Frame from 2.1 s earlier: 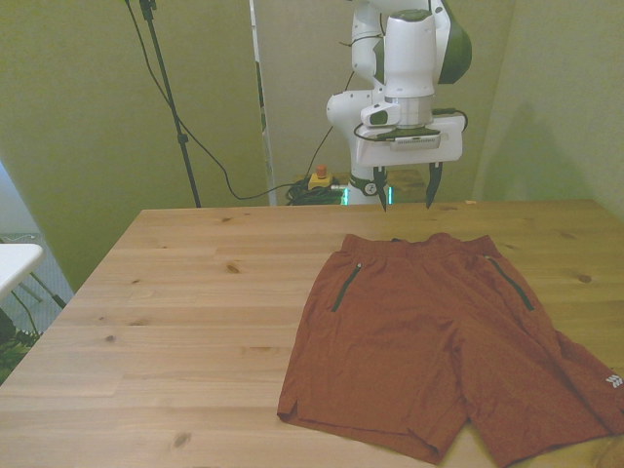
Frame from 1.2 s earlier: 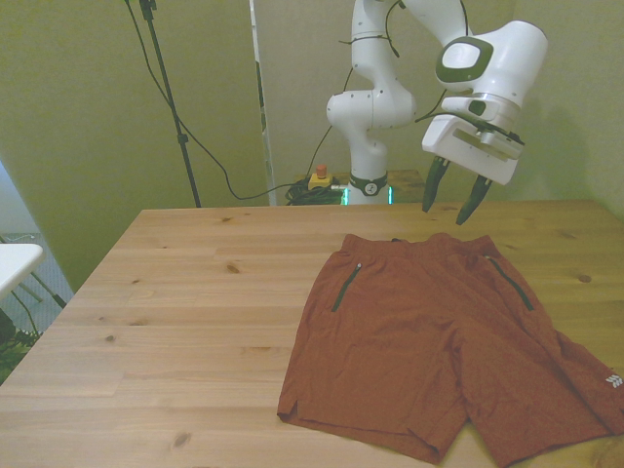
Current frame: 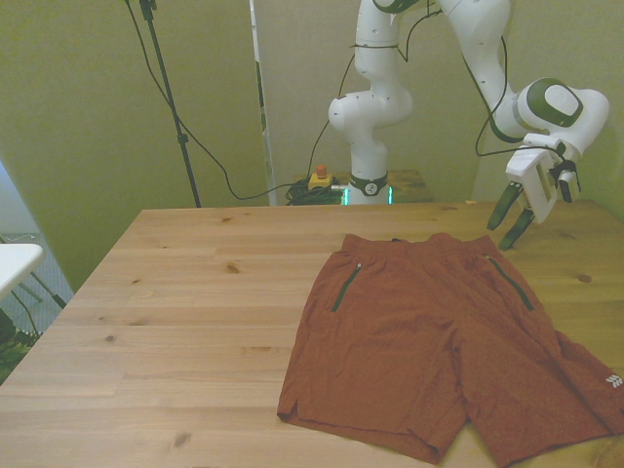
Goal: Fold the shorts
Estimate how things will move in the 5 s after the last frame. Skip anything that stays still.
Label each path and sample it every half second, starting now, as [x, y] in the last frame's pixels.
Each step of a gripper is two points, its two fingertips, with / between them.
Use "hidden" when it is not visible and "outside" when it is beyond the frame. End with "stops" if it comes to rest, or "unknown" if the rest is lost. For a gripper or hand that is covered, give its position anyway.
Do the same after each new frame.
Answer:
rust-orange shorts: [436, 347] [436, 347] [436, 347] [436, 347] [436, 347] [435, 342] [422, 337] [413, 332] [403, 328] [394, 323] [386, 319]
gripper: [493, 226]/[504, 244] [474, 228]/[484, 248] [471, 231]/[482, 249] [473, 239]/[480, 249] [476, 243]/[477, 245] [473, 223]/[473, 223] [427, 207]/[427, 207] [402, 211]/[402, 211] [387, 206]/[387, 206] [357, 204]/[357, 204] [323, 221]/[327, 221]

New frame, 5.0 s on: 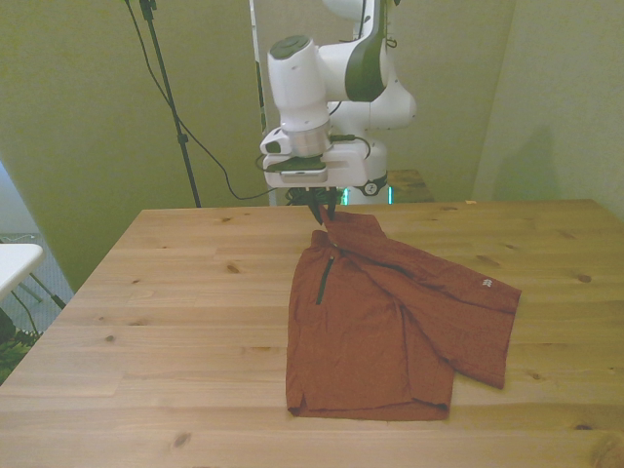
gripper: [323, 221]/[327, 221] [304, 236]/[322, 237] [292, 226]/[326, 227] [335, 177]/[377, 178] [415, 214]/[446, 225] [464, 226]/[482, 246] [464, 251]/[485, 264] [470, 263]/[492, 274] [458, 271]/[482, 284] [452, 279]/[474, 290] [455, 289]/[467, 295]

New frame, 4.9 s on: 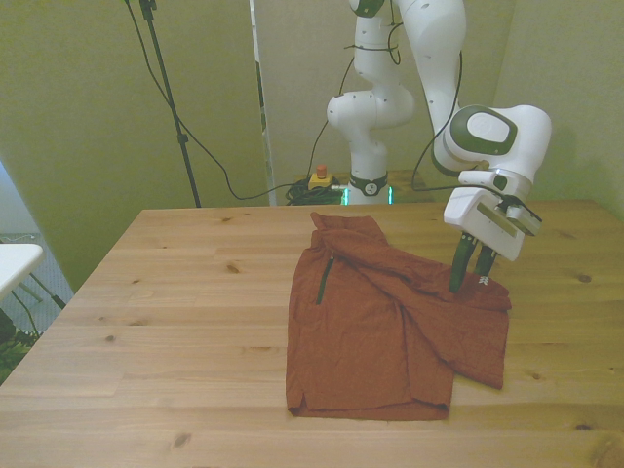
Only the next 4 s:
rust-orange shorts: [383, 320] [383, 320] [384, 318] [370, 325] [363, 330] [354, 336] [347, 339] stops
gripper: [454, 288]/[468, 294] [460, 291]/[462, 293] [457, 282]/[457, 282] [393, 264]/[393, 264] [331, 286]/[331, 286] [295, 303]/[295, 303] [273, 298]/[292, 304] [318, 262]/[359, 269] [372, 192]/[414, 188]

